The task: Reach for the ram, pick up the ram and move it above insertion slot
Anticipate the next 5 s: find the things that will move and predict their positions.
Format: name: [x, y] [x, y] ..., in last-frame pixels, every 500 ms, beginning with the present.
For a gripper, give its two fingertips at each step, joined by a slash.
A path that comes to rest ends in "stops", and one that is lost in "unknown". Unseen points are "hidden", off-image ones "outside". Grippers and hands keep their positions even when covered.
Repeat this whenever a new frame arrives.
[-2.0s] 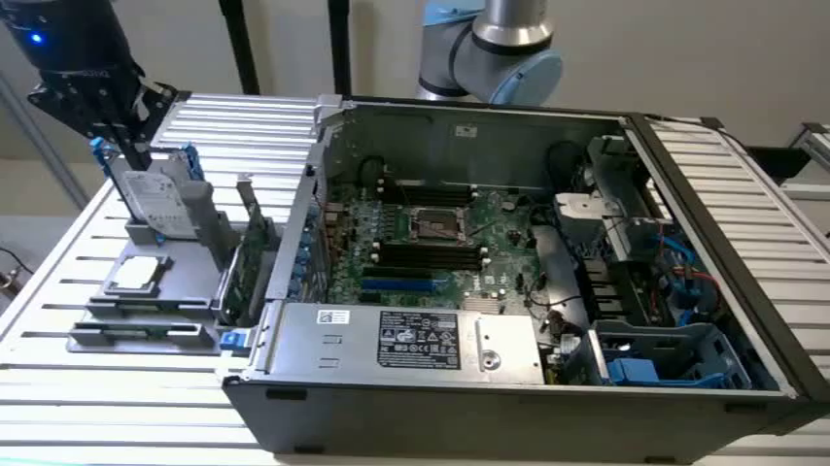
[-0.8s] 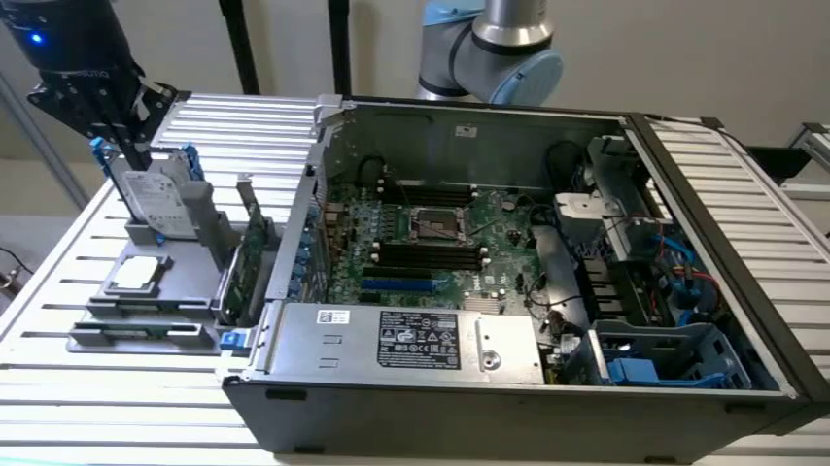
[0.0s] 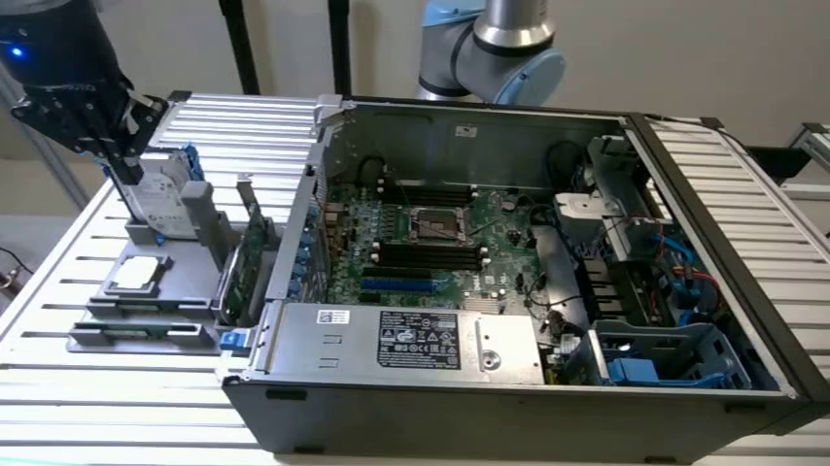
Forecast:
gripper: [121, 177]/[121, 177] [116, 193]/[115, 193] [110, 211]/[110, 211] [105, 228]/[104, 228] [102, 235]/[101, 235] stops

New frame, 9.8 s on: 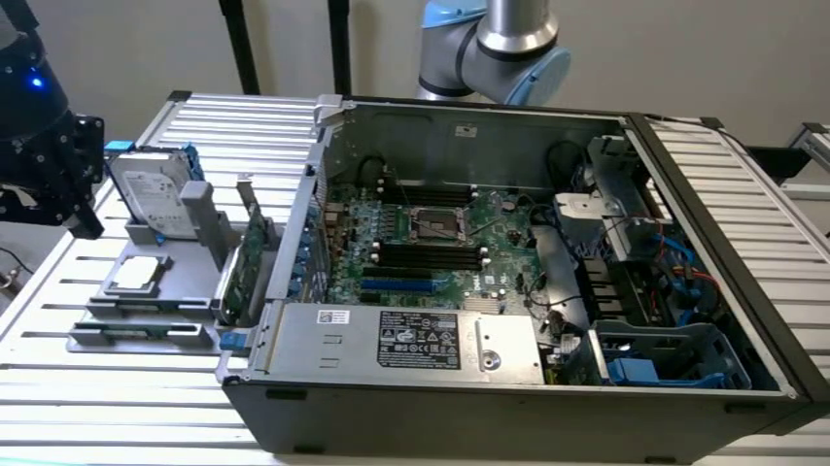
gripper: [92, 242]/[92, 242] [92, 243]/[92, 243] [92, 243]/[92, 244] [94, 238]/[91, 250] [97, 235]/[91, 258] [101, 241]/[96, 264] [105, 248]/[100, 271] [109, 254]/[104, 277] [112, 260]/[108, 283] [116, 266]/[112, 289] [119, 272]/[116, 294]

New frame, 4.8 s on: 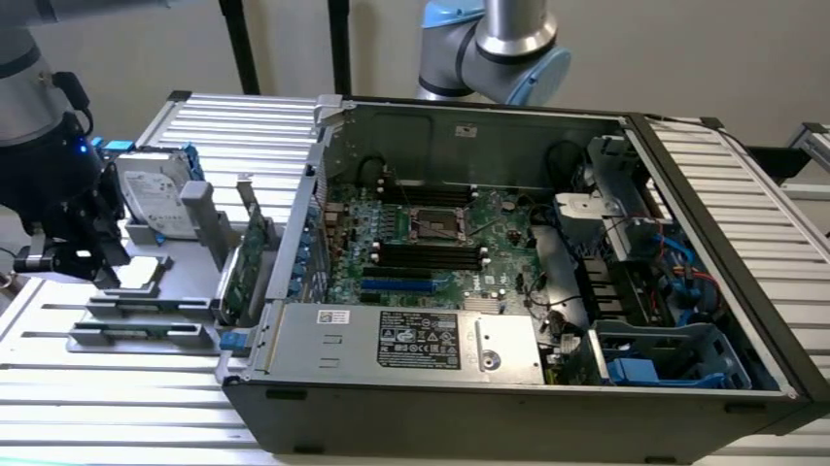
gripper: [118, 270]/[115, 292] [121, 275]/[118, 297] [125, 280]/[122, 302] [128, 287]/[125, 309] [131, 294]/[128, 316] [134, 301]/[131, 323] [137, 306]/[135, 328] [140, 310]/[138, 332] [143, 313]/[140, 335] stops

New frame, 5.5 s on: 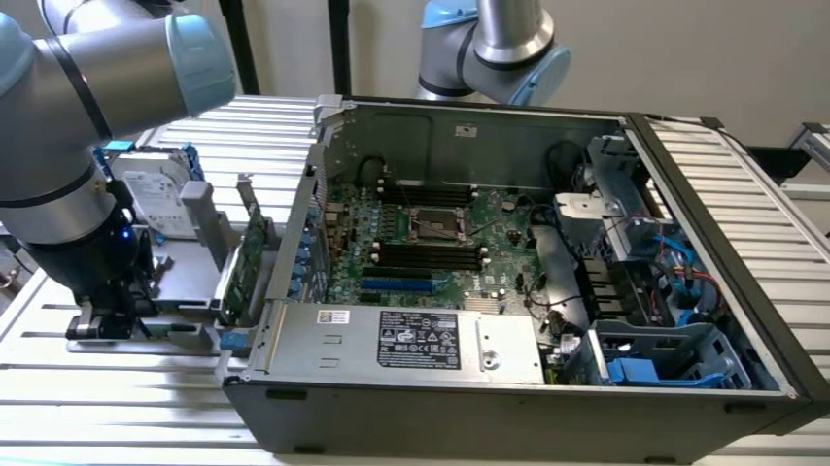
green RAM stick: [137, 331] [137, 331] [137, 331] [139, 330] [139, 330] [139, 330] [139, 329] [136, 324] [134, 317] [128, 307] [125, 297]
gripper: [147, 319]/[145, 341] [148, 321]/[146, 342] [149, 322]/[146, 343] [149, 329]/[147, 337] [148, 332]/[148, 335] [148, 332]/[148, 334] [148, 331]/[147, 334] [146, 329]/[146, 332] [143, 324]/[142, 327] [138, 315]/[137, 318] [135, 305]/[134, 308]

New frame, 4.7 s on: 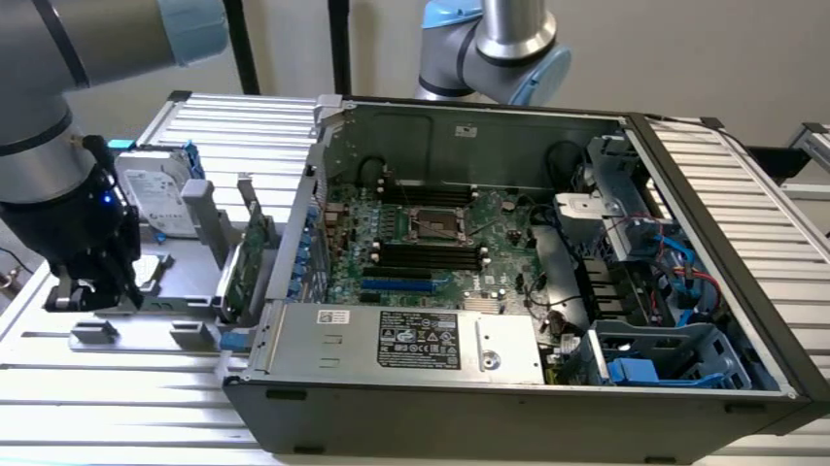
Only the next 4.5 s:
green RAM stick: [126, 303] [124, 293] [125, 283] [128, 271] [139, 258] [155, 245] [172, 232] [195, 222] [217, 213] [240, 203]
gripper: [136, 311]/[136, 314] [134, 301]/[134, 303] [134, 289]/[134, 292] [139, 276]/[139, 279] [152, 262]/[151, 265] [169, 248]/[169, 251] [190, 233]/[190, 236] [213, 218]/[213, 221] [237, 204]/[237, 206] [263, 193]/[263, 196]

